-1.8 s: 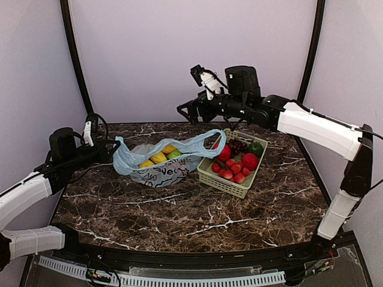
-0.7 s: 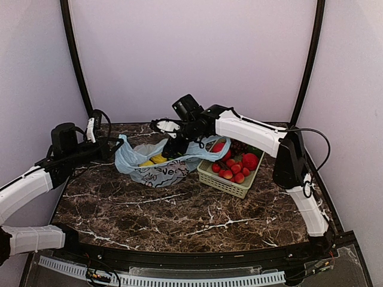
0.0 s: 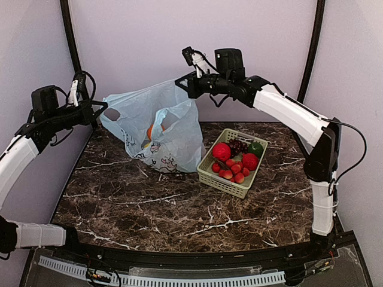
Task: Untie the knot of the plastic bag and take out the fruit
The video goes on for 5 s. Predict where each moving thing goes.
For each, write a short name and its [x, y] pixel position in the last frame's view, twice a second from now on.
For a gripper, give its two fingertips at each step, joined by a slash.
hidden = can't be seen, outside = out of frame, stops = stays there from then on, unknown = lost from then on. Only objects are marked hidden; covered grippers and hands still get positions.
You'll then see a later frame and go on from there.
light blue plastic bag: [159, 128] [160, 144] [160, 145] [160, 146] [160, 148] [160, 147] [158, 153] [156, 155] stops
orange fruit: [155, 132] [156, 140] [156, 141] [156, 141] [156, 141] [155, 144] [150, 155] [148, 159] [144, 156] stops
robot's left gripper: [105, 105]/[105, 105] [104, 126]/[110, 125] [112, 94]/[124, 98] [134, 104]/[150, 114] [141, 116]/[154, 126] [148, 123]/[148, 123] [144, 122]/[145, 122] [145, 124]/[145, 124] [135, 121]/[135, 121] [120, 119]/[120, 119] [129, 121]/[129, 121]
robot's right gripper: [178, 83]/[178, 83] [182, 110]/[182, 110] [181, 110]/[181, 110] [180, 110]/[181, 110] [180, 111]/[181, 111] [179, 114]/[187, 111] [178, 102]/[191, 94] [151, 141]/[161, 135] [164, 161]/[184, 150] [176, 166]/[197, 154] [153, 150]/[169, 144]

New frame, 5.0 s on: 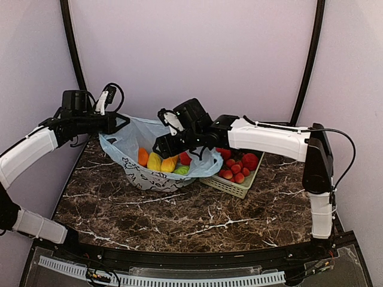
light blue plastic bag: [156, 155] [153, 160] [154, 175] [155, 180] [153, 181] [152, 183] [155, 184] [155, 179] [159, 181] [160, 181] [156, 162]
green pear: [182, 172] hidden hidden [178, 193] hidden hidden [178, 194] [177, 193] [177, 192] [177, 191] [176, 178]
wrinkled yellow fruit: [154, 163] [153, 166] [151, 174] [149, 176] hidden hidden [150, 178] [151, 176] [151, 176] [151, 176] [149, 167]
yellow-orange mango: [169, 163] hidden hidden hidden hidden hidden hidden [163, 178] [163, 178] [163, 179] [162, 168]
orange fruit: [142, 157] [143, 157] [145, 164] [143, 170] [142, 171] [142, 171] hidden [144, 163] [147, 168] [148, 169] hidden
robot's left gripper: [128, 121]/[129, 121] [131, 122]/[131, 122] [127, 133]/[128, 133] [125, 149]/[125, 149] [122, 149]/[123, 149] [123, 152]/[124, 152] [121, 157]/[126, 159] [128, 122]/[140, 128] [150, 145]/[159, 153] [156, 154]/[156, 154] [144, 112]/[144, 112]
robot's right gripper: [154, 150]/[170, 143] [141, 164]/[157, 155] [157, 213]/[170, 202] [145, 192]/[159, 180] [121, 223]/[130, 206] [131, 194]/[145, 178] [153, 185]/[167, 173] [163, 178]/[178, 168] [167, 176]/[182, 167] [168, 174]/[184, 165] [169, 137]/[186, 129]

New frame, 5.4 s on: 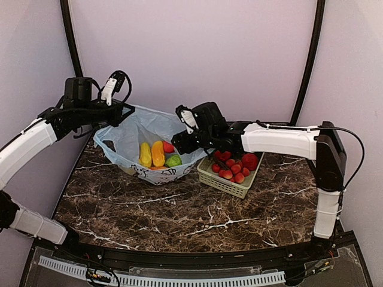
light blue plastic bag: [152, 145] [146, 162] [153, 168] [153, 172] [150, 173] stops
red-orange mango: [158, 171] [155, 175] [153, 177] [153, 177] [153, 177] [153, 177] [152, 178] [153, 182] [154, 184] [156, 172] [187, 146]
wrinkled yellow fruit: [145, 155] [143, 162] [142, 164] [142, 166] stops
yellow-orange mango: [158, 154] [156, 158] [155, 160] [156, 162] hidden hidden hidden hidden hidden hidden [155, 164]
robot's left gripper: [134, 109]/[134, 109] [138, 141]/[138, 142] [133, 145]/[133, 145] [133, 157]/[133, 157] [134, 161]/[134, 161] [133, 160]/[134, 160] [133, 160]/[133, 161] [133, 161]/[133, 161] [133, 160]/[133, 161] [129, 157]/[129, 158] [122, 156]/[123, 156]
robot's right gripper: [173, 142]/[190, 134] [165, 170]/[179, 159] [154, 189]/[162, 181] [157, 193]/[167, 183] [149, 189]/[157, 176] [147, 183]/[154, 166] [149, 188]/[156, 169] [152, 191]/[157, 177] [157, 193]/[161, 183] [156, 182]/[161, 173] [177, 159]/[183, 151]

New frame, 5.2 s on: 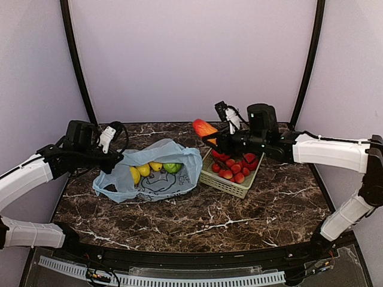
red-orange mango: [206, 131] [226, 159] [221, 167] [215, 173] [214, 174] [214, 174] hidden hidden hidden [213, 173] [213, 173]
robot's left gripper: [122, 157]/[122, 157] [122, 157]/[122, 157] [122, 157]/[122, 157] [122, 158]/[122, 158] [122, 158]/[123, 158] [125, 155]/[126, 155] [125, 156]/[126, 156] [126, 155]/[127, 155] [128, 150]/[128, 150] [131, 154]/[131, 154] [132, 155]/[132, 155]
robot's right gripper: [204, 140]/[211, 135] [226, 166]/[234, 162] [221, 172]/[228, 168] [212, 175]/[223, 169] [211, 172]/[224, 165] [194, 159]/[208, 149] [150, 178]/[160, 167] [149, 198]/[156, 188] [154, 190]/[162, 181] [162, 168]/[174, 159] [162, 159]/[177, 150]

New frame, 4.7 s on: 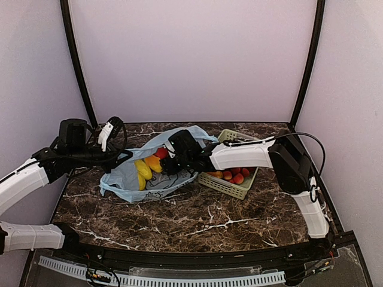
light blue plastic bag: [153, 167] [153, 164] [156, 163] [157, 164] [154, 170] [150, 178] [151, 187] [149, 188] [145, 185] stops
green pear: hidden [174, 165] [171, 163] [171, 162] [163, 169] [153, 178] [146, 163] [171, 133] [218, 121] [236, 142] [242, 152]
wrinkled yellow fruit: [143, 169] [144, 169] [144, 169] [144, 169] [143, 171] [143, 174] [142, 179] stops
yellow-orange mango: [154, 163] [154, 162] [152, 163] [153, 164] [154, 168] [154, 173] [155, 180] [154, 184] stops
robot's left gripper: [132, 154]/[132, 154] [132, 155]/[133, 155] [133, 155]/[133, 155] [132, 155]/[133, 155] [132, 154]/[132, 154] [130, 153]/[130, 153] [128, 153]/[128, 153] [119, 152]/[119, 152] [113, 148]/[114, 148] stops
robot's right gripper: [162, 164]/[176, 156] [162, 155]/[177, 148] [164, 164]/[179, 156] [166, 165]/[179, 159] [167, 186]/[181, 178] [153, 196]/[164, 184] [139, 172]/[151, 158] [154, 147]/[170, 133] [214, 129]/[230, 123] [242, 157]/[258, 156] [239, 153]/[254, 154]

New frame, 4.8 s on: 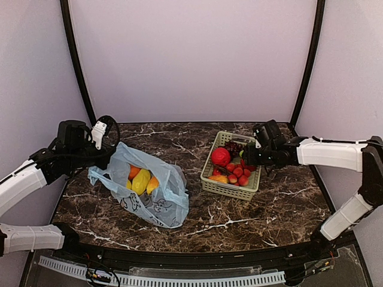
light blue plastic bag: [145, 185] [145, 185] [145, 185] [147, 186] [148, 187] [148, 186] [147, 172] [156, 169] [163, 179] stops
green pear: [245, 154] [237, 149] [238, 155] [239, 157] [239, 157] hidden [239, 157] [239, 157] [239, 157] hidden hidden
yellow-orange mango: [153, 184] [153, 184] [153, 184] [154, 183] [155, 183] [155, 183] [156, 180] [160, 173] stops
robot's left gripper: [114, 149]/[115, 149] [115, 149]/[115, 149] [115, 149]/[115, 149] [117, 150]/[117, 150] [120, 150]/[120, 151] [120, 151]/[120, 151] [130, 127]/[130, 127] [133, 137]/[134, 138] [128, 152]/[132, 154] [112, 130]/[127, 131] [101, 154]/[117, 148]
robot's right gripper: [243, 155]/[259, 156] [235, 149]/[250, 151] [233, 148]/[251, 152] [233, 145]/[252, 147] [191, 152]/[206, 140] [168, 177]/[177, 166] [168, 147]/[168, 147] [189, 137]/[189, 137] [181, 145]/[194, 133] [150, 167]/[159, 152] [157, 190]/[162, 180]

